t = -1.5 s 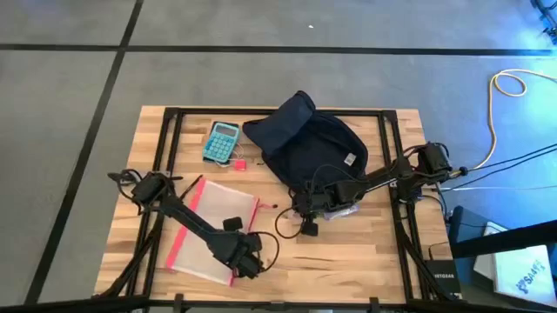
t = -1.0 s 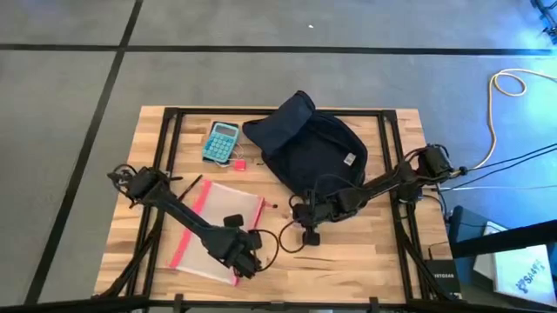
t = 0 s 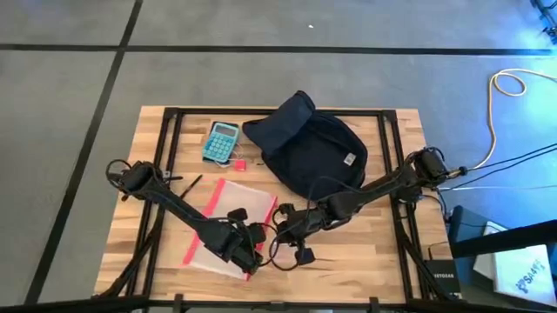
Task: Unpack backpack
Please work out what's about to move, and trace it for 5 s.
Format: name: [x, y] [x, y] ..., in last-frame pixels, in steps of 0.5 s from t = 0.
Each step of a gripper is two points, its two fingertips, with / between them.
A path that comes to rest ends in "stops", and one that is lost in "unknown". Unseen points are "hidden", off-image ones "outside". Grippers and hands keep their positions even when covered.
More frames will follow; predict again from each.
right gripper: [272, 231]/[274, 235] [268, 236]/[270, 239] [264, 240]/[265, 243] [263, 240]/[265, 244] [259, 239]/[260, 243] [256, 236]/[257, 240] [259, 237]/[260, 241] [264, 240]/[265, 244] [268, 243]/[269, 246] [261, 240]/[262, 244] [253, 239]/[254, 243]

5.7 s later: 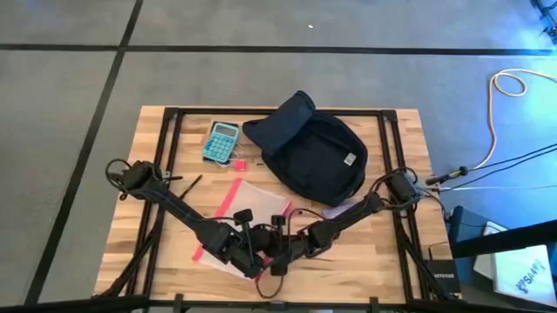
lavender stationery item: [340, 210] [340, 210] [340, 210] [340, 210] [340, 210] [331, 222] [321, 223] [318, 224] [317, 230] [308, 243] [298, 250]
left gripper: [262, 238]/[265, 243] [265, 238]/[267, 242] [268, 238]/[270, 241] [272, 237]/[273, 239] stops
right gripper: [252, 237]/[253, 242] [279, 226]/[280, 236] [305, 216]/[307, 230] [332, 206]/[334, 224] [328, 208]/[331, 222] [322, 219]/[325, 229] [320, 219]/[322, 228] [320, 219]/[321, 229] [318, 225]/[319, 235] [311, 237]/[311, 247] [297, 242]/[297, 252]

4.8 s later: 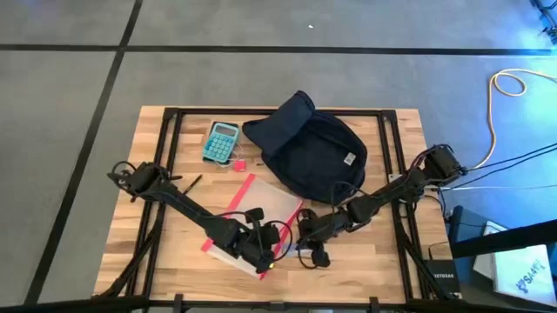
lavender stationery item: [298, 250] hidden hidden hidden hidden [292, 237] [293, 237] [293, 237] [291, 237] [290, 237] [282, 239]
right gripper: [305, 245]/[304, 255] [287, 238]/[286, 248] [272, 233]/[272, 242] [271, 231]/[271, 241] [278, 232]/[278, 242] [291, 238]/[291, 246] [298, 240]/[297, 249] [304, 241]/[303, 251] [307, 238]/[305, 249] [301, 237]/[298, 247] [283, 235]/[281, 245]

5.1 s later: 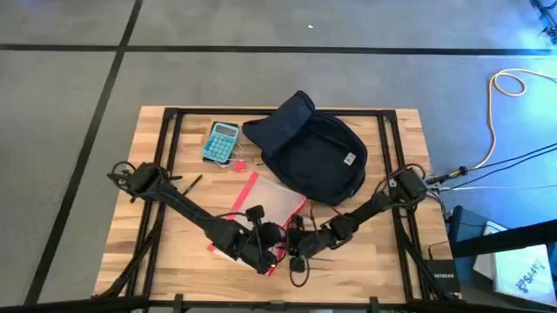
white mesh pouch with pink trim: [258, 223] [254, 225] [254, 225] [260, 223] [272, 217] [270, 213] [268, 212] [269, 217] [241, 216] [217, 217] [196, 219]
lavender stationery item: [280, 239] hidden hidden [272, 242] [276, 230] [266, 230] [259, 230] [256, 230] [232, 234] hidden hidden
black pen: [189, 189] [189, 189] [189, 189] [189, 189] [189, 189] [189, 189] [189, 189] [189, 189] [189, 189] [182, 186] [173, 183]
left gripper: [277, 232]/[278, 234] [277, 232]/[278, 234] [277, 231]/[278, 233] [277, 223]/[278, 225] [268, 210]/[270, 212] [263, 206]/[264, 207] [259, 203]/[261, 205] [259, 204]/[260, 206] [234, 205]/[236, 207] [218, 209]/[220, 210] [206, 213]/[208, 215]
right gripper: [278, 235]/[278, 244] [264, 241]/[265, 250] [275, 250]/[276, 258] [300, 245]/[299, 253] [302, 243]/[300, 251] [292, 239]/[293, 248] [286, 237]/[287, 245] [286, 237]/[283, 243] [285, 235]/[283, 242] [274, 207]/[272, 217] [260, 172]/[259, 185]

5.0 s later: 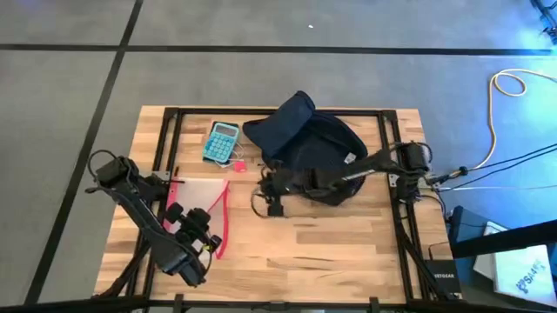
white mesh pouch with pink trim: [196, 219] [195, 220] [195, 220] [195, 220] [196, 220] [197, 219] [201, 218] [208, 219] [211, 219] [213, 220] [215, 222]
small pink block: [240, 165] [240, 165] [240, 166] [237, 170] [237, 172] [239, 180] hidden [235, 214] hidden hidden hidden
left gripper: [206, 213]/[208, 215] [207, 212]/[209, 214] [208, 211]/[210, 213] [208, 211]/[210, 213] [209, 211]/[211, 213] [210, 211]/[212, 212] [214, 214]/[216, 215] [220, 216]/[222, 218] [223, 217]/[225, 219] [225, 219]/[227, 221] [228, 223]/[230, 224]
right gripper: [260, 172]/[259, 185] [248, 165]/[247, 178] [238, 161]/[237, 173] [238, 164]/[237, 175] [239, 167]/[236, 177] [240, 174]/[238, 184] [242, 196]/[240, 205] [237, 209]/[237, 219] [233, 210]/[233, 219] [234, 217]/[235, 226] [237, 229]/[238, 237]

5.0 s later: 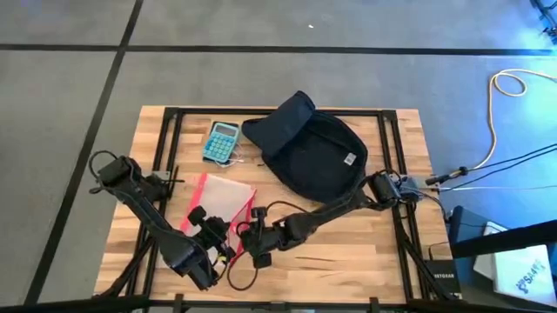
white mesh pouch with pink trim: [215, 222] [218, 225] [217, 231] [217, 233] [217, 233] [215, 231] [211, 229] [211, 229] [208, 227] [205, 226] [200, 227]
left gripper: [228, 223]/[230, 224] [229, 232]/[231, 234] [230, 241]/[232, 243] [231, 241]/[233, 243] [232, 240]/[234, 241] [230, 235]/[231, 236] [225, 227]/[227, 229] [225, 227]/[227, 229] [223, 228]/[225, 229] stops
right gripper: [237, 229]/[238, 237] [237, 240]/[241, 247] [233, 243]/[238, 250] [232, 243]/[236, 251] [232, 243]/[235, 251] [232, 235]/[234, 244] [232, 223]/[234, 233] [233, 218]/[235, 228] [230, 193]/[231, 202] [228, 161]/[228, 170] [231, 163]/[231, 171]

